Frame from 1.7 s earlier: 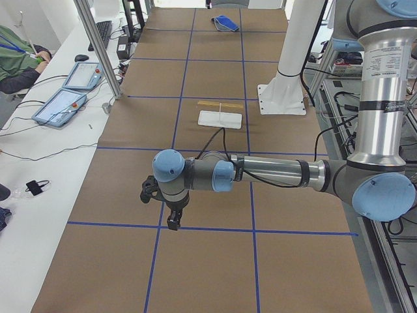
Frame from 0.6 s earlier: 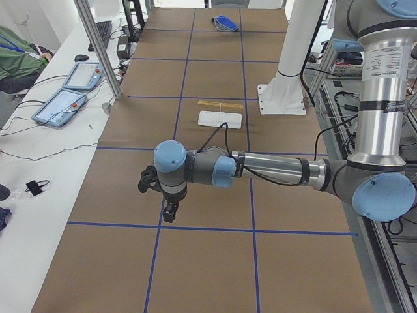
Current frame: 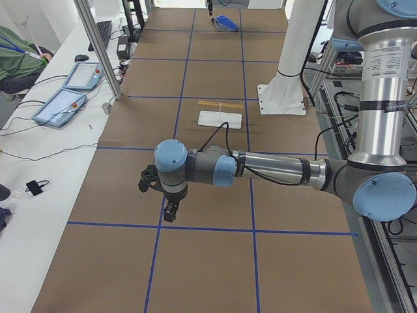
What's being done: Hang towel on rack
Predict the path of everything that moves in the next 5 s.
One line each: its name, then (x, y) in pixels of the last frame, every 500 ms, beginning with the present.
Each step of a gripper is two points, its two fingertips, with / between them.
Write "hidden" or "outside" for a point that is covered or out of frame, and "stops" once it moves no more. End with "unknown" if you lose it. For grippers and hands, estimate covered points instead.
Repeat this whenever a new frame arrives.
blue and grey towel: (225, 23) (226, 23) (226, 23) (216, 21) (206, 18) (194, 20) (180, 22) (183, 38) (185, 53) (189, 64) (195, 69)
robot's left gripper: (173, 218)/(181, 196) (173, 218)/(181, 196) (173, 218)/(181, 196) (173, 218)/(181, 196) (173, 218)/(181, 196) (163, 209)/(174, 188) (152, 198)/(165, 179) (146, 182)/(156, 163) (152, 135)/(152, 117) (166, 106)/(158, 90) (177, 90)/(167, 78)
robot's right gripper: (210, 16)/(209, 10) (215, 23)/(213, 18) (217, 24)/(215, 20) (213, 21)/(213, 21) (198, 11)/(198, 11) (183, 6)/(183, 6) (176, 16)/(176, 16) (176, 36)/(176, 36) (180, 49)/(180, 49) (187, 56)/(187, 56) (192, 61)/(192, 60)

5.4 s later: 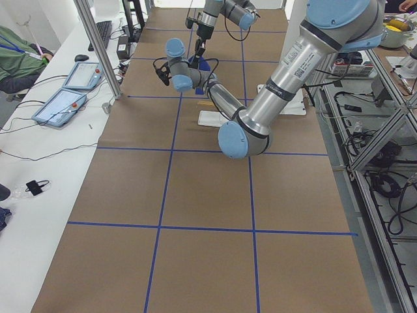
blue and grey towel: (200, 74) (199, 74) (196, 80) (188, 97) (191, 100) (197, 99) (203, 102) (208, 106) (212, 109) stops
robot's left gripper: (184, 88)/(174, 75) (187, 87)/(180, 77) (185, 82)/(185, 82) (185, 79)/(184, 79) (189, 72)/(189, 72) (203, 78)/(202, 78) (209, 92)/(209, 91) (209, 108)/(209, 108) (206, 117)/(206, 116) (200, 128)/(195, 113) (176, 146)/(176, 129)
robot's right gripper: (194, 63)/(194, 63) (195, 63)/(195, 63) (196, 63)/(195, 63) (201, 61)/(197, 56) (194, 52)/(190, 46) (180, 50)/(178, 42) (173, 43)/(170, 35) (169, 37)/(167, 29) (168, 26)/(164, 19) (169, 20)/(166, 14) (177, 15)/(175, 8)

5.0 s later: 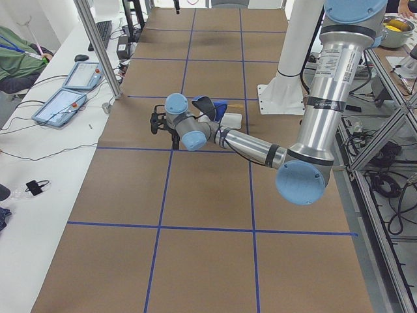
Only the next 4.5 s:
robot's left gripper: (176, 146)/(176, 129) (155, 171)/(161, 154) (147, 211)/(156, 191) (155, 238)/(162, 214) (168, 232)/(174, 208) (171, 224)/(178, 200) stops
robot's right gripper: (177, 15)/(175, 8) (190, 11)/(189, 5) (197, 9)/(196, 3) stops

